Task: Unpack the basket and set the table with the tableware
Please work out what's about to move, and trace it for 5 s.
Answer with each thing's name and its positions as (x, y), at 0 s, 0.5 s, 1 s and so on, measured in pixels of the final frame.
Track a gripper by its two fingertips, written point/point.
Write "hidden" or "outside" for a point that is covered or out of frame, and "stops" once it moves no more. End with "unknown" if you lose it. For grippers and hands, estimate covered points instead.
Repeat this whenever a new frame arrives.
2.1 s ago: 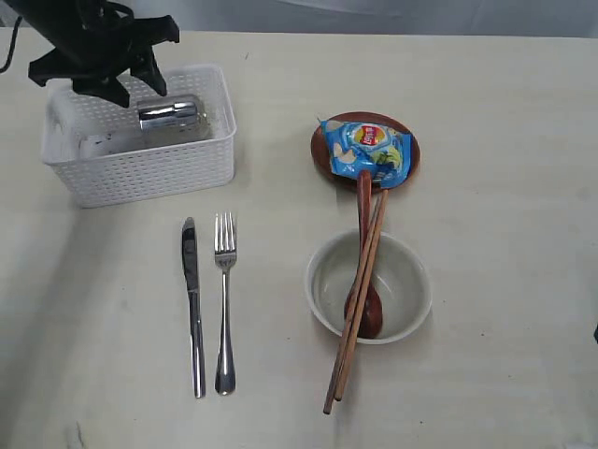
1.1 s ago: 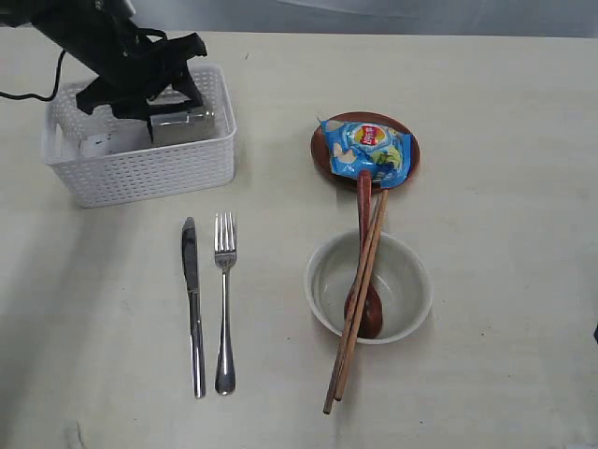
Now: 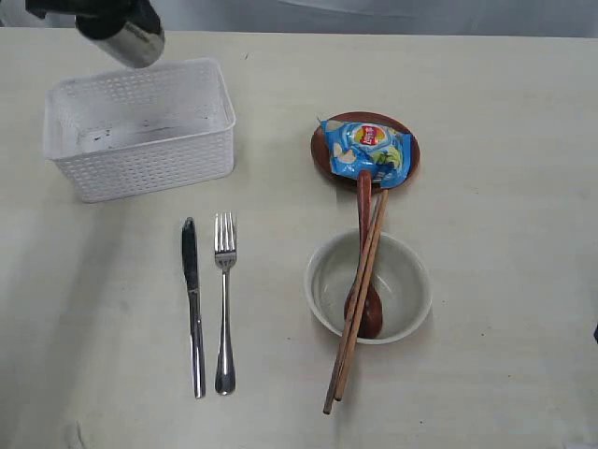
stainless steel cup: (126, 39) (231, 44) (218, 97) (168, 108) (189, 119) (205, 129) (217, 140) stops
white plastic basket: (140, 130) (140, 130) (111, 132) (68, 135) stops
robot's left gripper: (165, 31)/(170, 30) (294, 46)/(299, 46) (272, 109)/(276, 110) (210, 119)/(214, 120) (240, 140)/(244, 141) (233, 153)/(237, 155) (241, 153)/(255, 158) (220, 125)/(273, 147) (239, 32)/(246, 35) outside outside

